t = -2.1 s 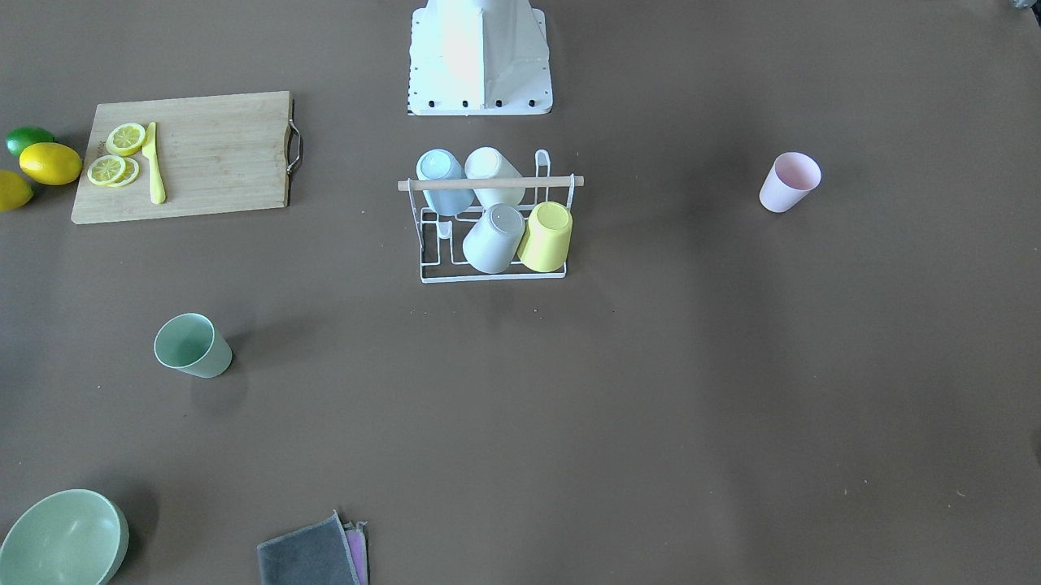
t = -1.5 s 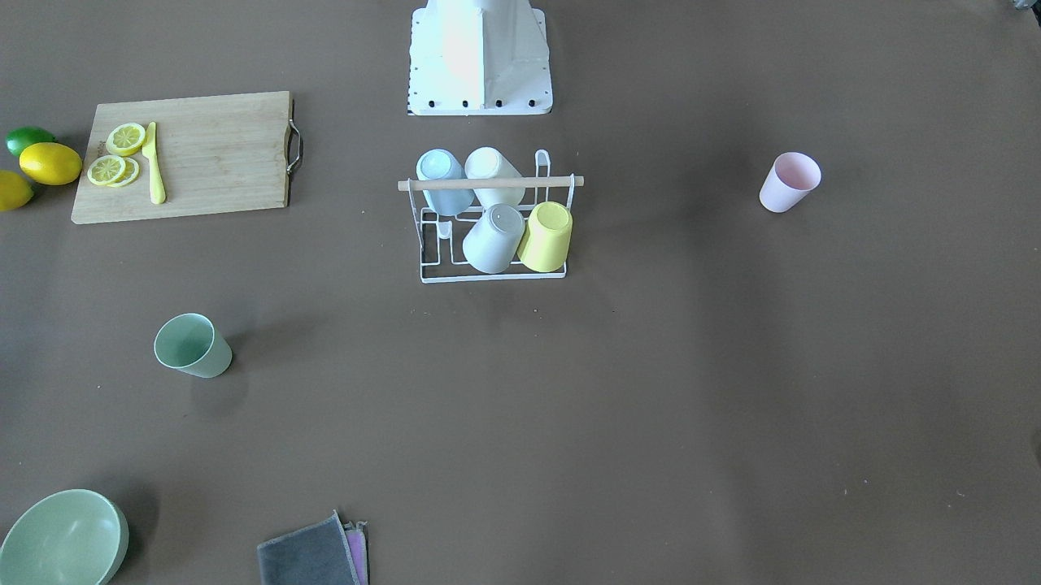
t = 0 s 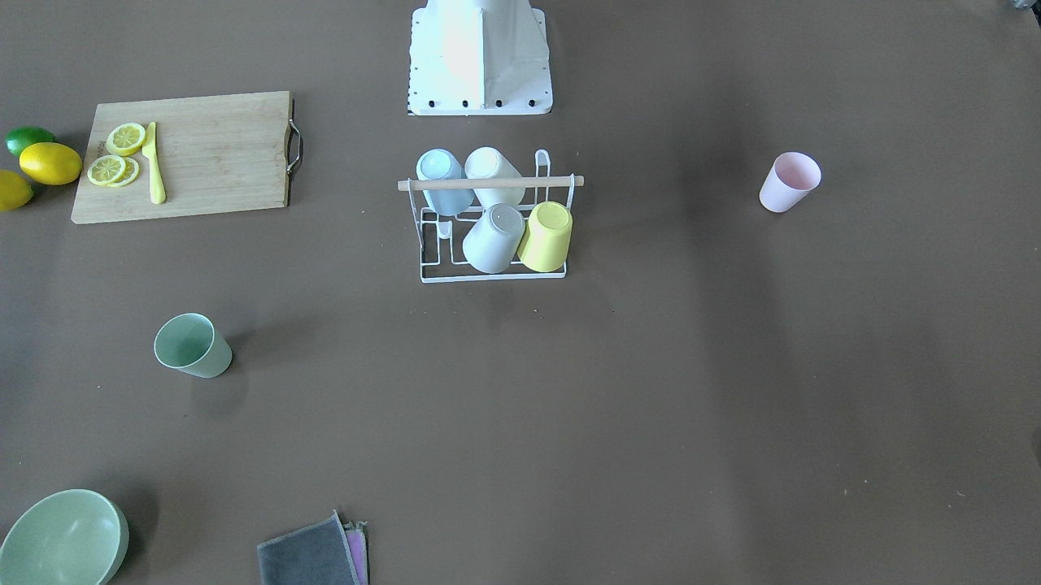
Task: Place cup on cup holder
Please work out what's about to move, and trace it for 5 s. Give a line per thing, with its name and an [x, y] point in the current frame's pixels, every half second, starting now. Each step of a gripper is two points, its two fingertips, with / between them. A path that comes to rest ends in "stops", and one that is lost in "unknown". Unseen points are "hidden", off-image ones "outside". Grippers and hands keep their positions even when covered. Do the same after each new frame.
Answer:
robot's left gripper: outside outside outside outside outside outside outside/[985, 271] [954, 300]/[888, 289] [869, 280]/[805, 268] [840, 255]/[780, 238] [845, 252]/[787, 231]
robot's right gripper: outside outside outside outside [127, 296]/[52, 306] [166, 355]/[93, 365] [192, 409]/[120, 417] [209, 417]/[136, 433] [211, 400]/[139, 423] [238, 380]/[171, 402] [229, 370]/[163, 395]

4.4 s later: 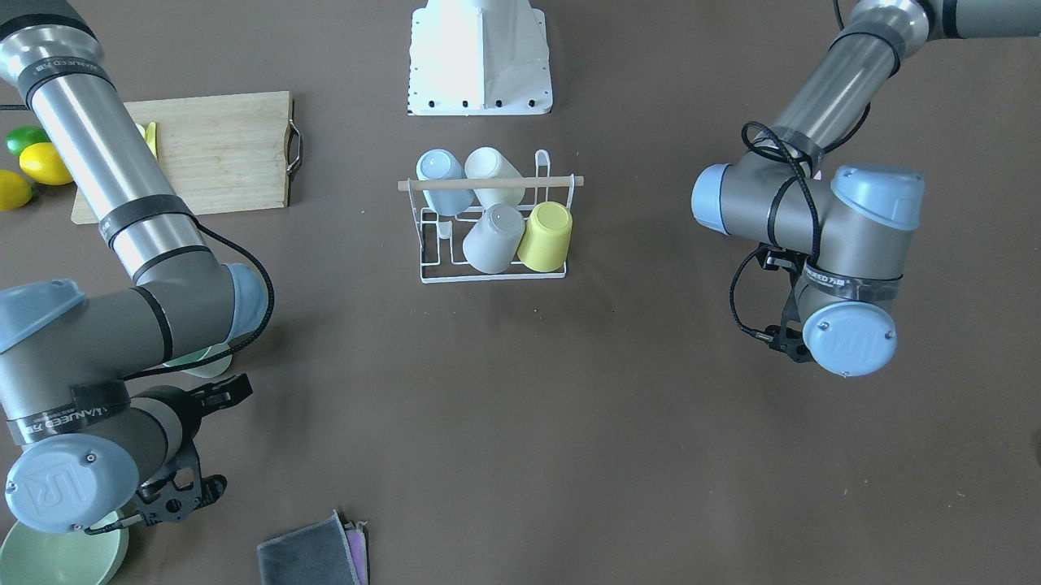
robot's left gripper: [840, 259]/[780, 244] [843, 252]/[785, 231] [846, 252]/[789, 231] [833, 247]/[777, 228] [806, 233]/[753, 217] [802, 223]/[752, 203] [806, 215]/[757, 192] [806, 206]/[757, 184] [814, 200]/[765, 178] [819, 197]/[771, 175] [822, 194]/[775, 172]
robot's right gripper: [234, 384]/[166, 407] [233, 372]/[168, 395] [219, 369]/[154, 396] [223, 367]/[160, 392] [231, 361]/[168, 383] [234, 354]/[171, 374] [240, 347]/[179, 368] [238, 345]/[181, 363] [229, 348]/[184, 362] [253, 354]/[205, 374] [277, 335]/[228, 361]

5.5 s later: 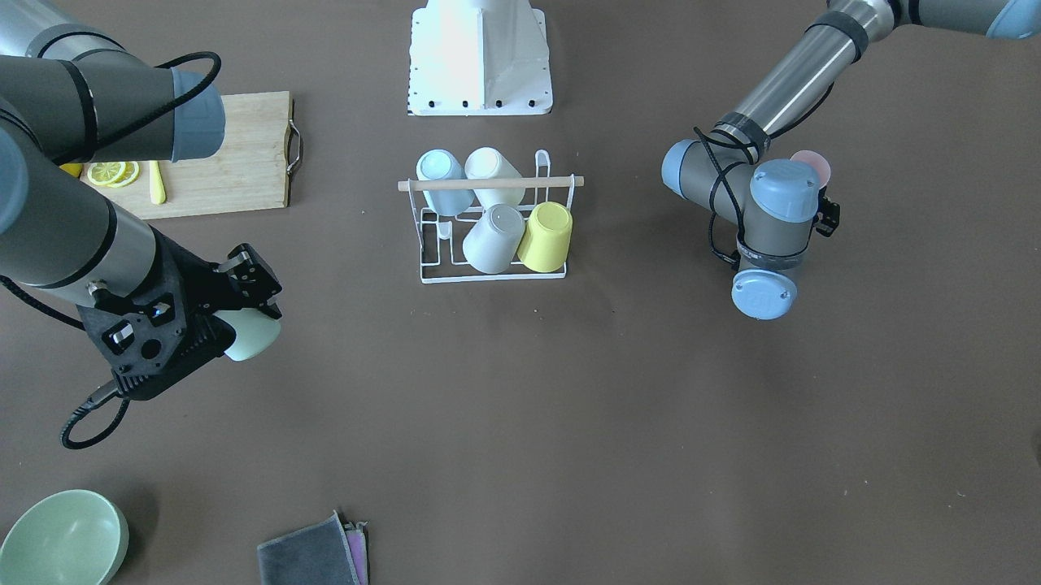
green cup: [242, 330] [254, 322] [266, 314] [282, 302] [334, 269] [405, 236] [432, 246] [455, 237] [458, 230] [449, 223] [441, 219]
pink cup: [802, 180] [799, 208] [797, 236] [789, 243] [771, 222] [732, 191] [669, 161] [620, 114] [591, 100] [576, 108] [562, 115]
robot's left gripper: [818, 189]/[780, 172] [828, 189]/[791, 174] [836, 222]/[796, 206] [812, 245]/[772, 226] [794, 226]/[753, 201] [759, 215]/[717, 187] [684, 177]/[643, 148] [633, 125]/[593, 95] [596, 100]/[557, 74] [591, 114]/[550, 94] [583, 127]/[541, 109]
robot's right gripper: [276, 313]/[225, 347] [279, 291]/[232, 334] [304, 297]/[256, 344] [319, 292]/[277, 338] [385, 248]/[352, 295] [440, 215]/[412, 263] [466, 237]/[437, 283] [489, 224]/[462, 268] [487, 215]/[463, 258] [476, 208]/[452, 251] [468, 202]/[446, 246]

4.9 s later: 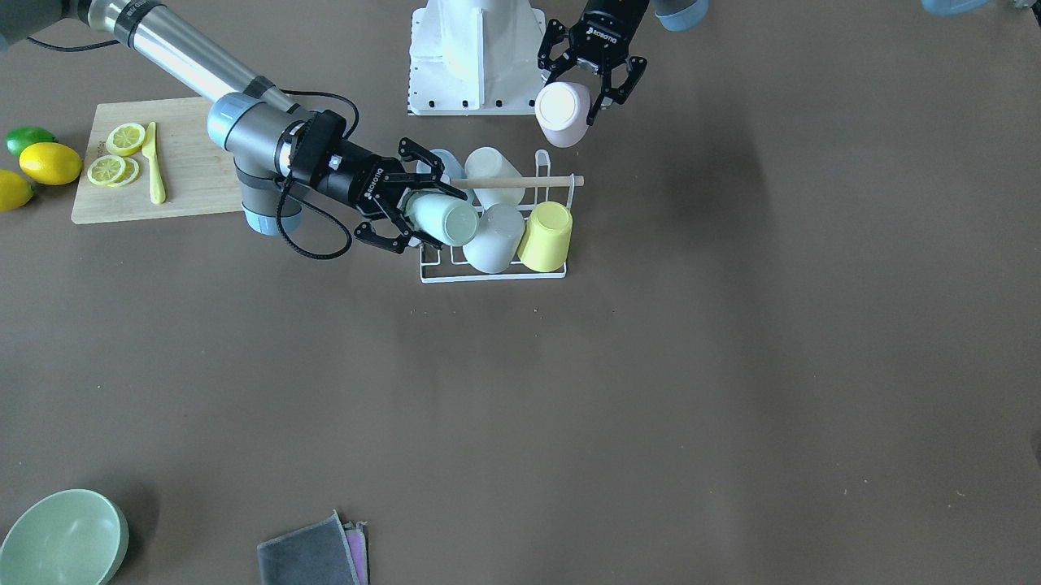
green cup: [441, 218] [440, 226] [440, 234] stops
pink cup: [563, 114] [558, 123] [553, 132] [549, 139] [548, 144] [545, 157] [541, 170] stops
robot's left gripper: [586, 126]/[543, 107] [575, 137]/[533, 119] [574, 147]/[532, 129] [573, 154]/[530, 136] [570, 157]/[528, 140] [564, 159]/[522, 141] [574, 158]/[517, 132] [604, 166]/[542, 133] [740, 254]/[667, 222] [998, 267]/[922, 262] outside
robot's right gripper: [468, 202]/[446, 246] [465, 203]/[443, 248] [454, 198]/[421, 260] [445, 204]/[407, 269] [424, 256]/[366, 322] [365, 299]/[276, 349] [257, 307]/[156, 334] [112, 276]/[6, 281] [2, 292]/outside outside outside

